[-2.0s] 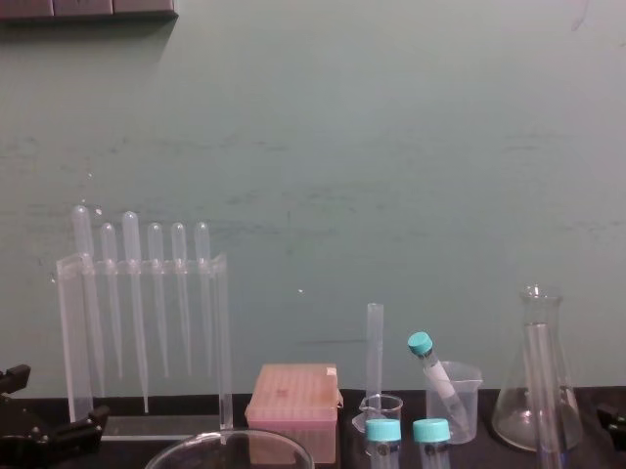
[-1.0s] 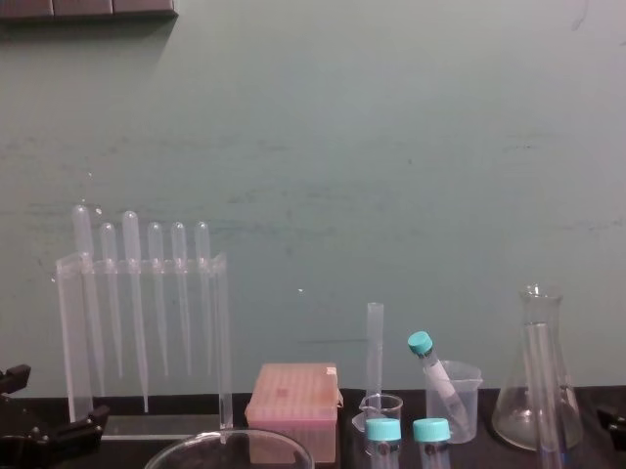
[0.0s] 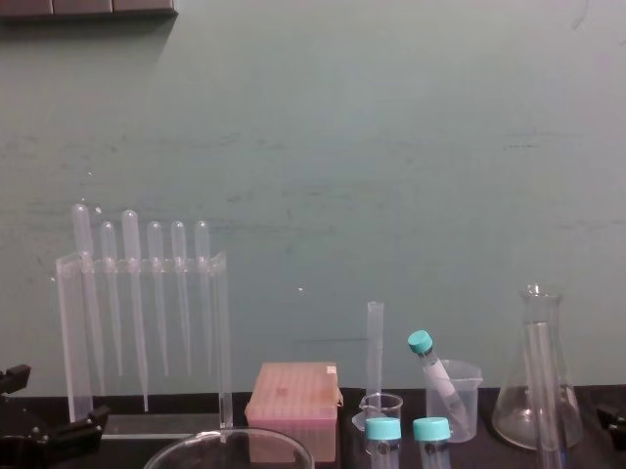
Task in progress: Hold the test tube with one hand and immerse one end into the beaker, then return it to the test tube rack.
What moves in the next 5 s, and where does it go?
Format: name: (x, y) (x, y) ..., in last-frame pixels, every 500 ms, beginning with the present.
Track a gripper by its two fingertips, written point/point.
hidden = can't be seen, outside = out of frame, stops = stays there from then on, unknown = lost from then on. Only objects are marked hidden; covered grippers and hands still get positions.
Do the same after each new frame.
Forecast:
right gripper: (604, 416)/(624, 381) (604, 416)/(624, 381) (592, 374)/(623, 339) (560, 267)/(617, 234) (527, 198)/(603, 167) (488, 282)/(561, 256) (469, 355)/(542, 331) (469, 381)/(543, 358) (472, 380)/(544, 358) (479, 376)/(536, 359) (491, 365)/(520, 354)

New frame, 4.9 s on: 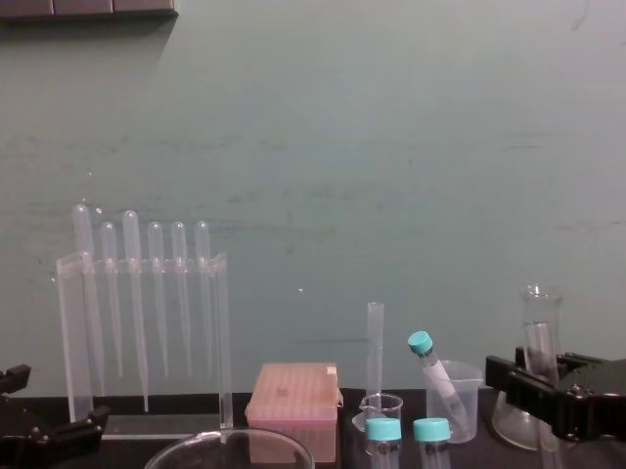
glass test tube with liquid: (552, 457) (543, 427) (535, 397) (538, 317) (511, 264) (499, 243) (499, 245) (498, 247) (498, 247) (497, 240) (452, 225)
plastic tube with teal cap: (384, 451) (371, 451) (358, 450) (402, 451) (395, 451) stops
plastic tube with teal cap: (434, 451) (422, 449) (410, 447) (456, 451) (447, 451) stops
right gripper: (492, 372)/(522, 361) (485, 336)/(513, 326) (479, 301)/(504, 291) (484, 216)/(508, 208) (460, 170)/(483, 159) (450, 152)/(473, 141) (450, 154)/(472, 144) (449, 156)/(472, 146) (449, 156)/(471, 147) (449, 150)/(471, 141) (403, 137)/(424, 128)

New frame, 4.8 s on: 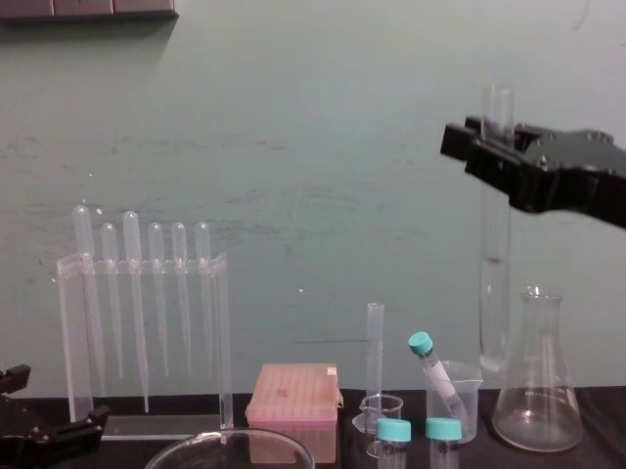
glass test tube with liquid: (496, 230) (386, 219) (287, 215) (229, 241) (217, 293) (236, 362) (245, 429) (247, 450) stops
right gripper: (448, 141)/(471, 132) (335, 131)/(354, 122) (233, 127)/(249, 117) (171, 139)/(189, 130) (158, 190)/(176, 182) (178, 268)/(196, 258) (188, 349)/(203, 335) (193, 371)/(208, 358) stops

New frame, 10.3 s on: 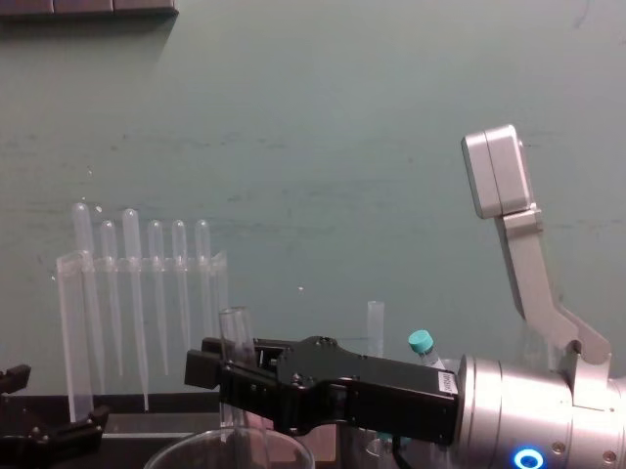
glass test tube with liquid: (247, 448) (239, 440) (244, 349) (257, 210) (386, 179) (544, 244) (597, 301) (584, 337) (572, 362) (558, 390) (558, 422)
right gripper: (193, 367)/(208, 354) (176, 359)/(192, 344) (174, 259)/(192, 244) (190, 111)/(208, 98) (324, 78)/(343, 64) (484, 138)/(505, 126) (541, 196)/(561, 186) (530, 235)/(549, 225) (519, 261)/(537, 251) (505, 291)/(522, 281) (505, 329)/(521, 318)

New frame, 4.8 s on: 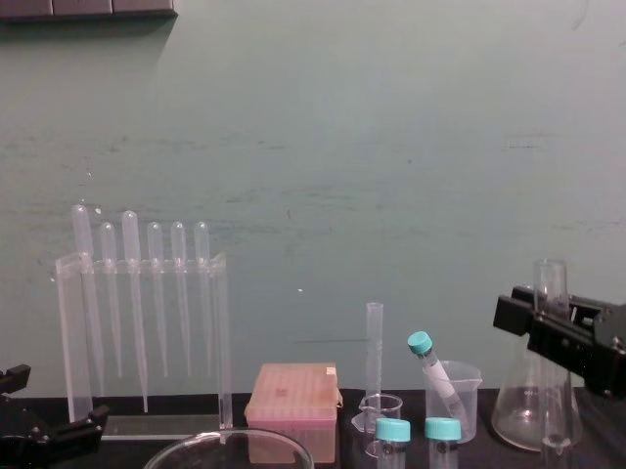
glass test tube with liquid: (556, 409) (560, 442) (560, 448) (559, 454) (552, 457) (543, 458) stops
right gripper: (502, 314)/(518, 303) (510, 353)/(524, 341) (508, 360)/(525, 346) (506, 368)/(526, 352) (498, 356)/(527, 332) (487, 339)/(528, 307) (538, 285)/(568, 251) (623, 221)/(624, 191) outside outside (536, 363)/(578, 352)

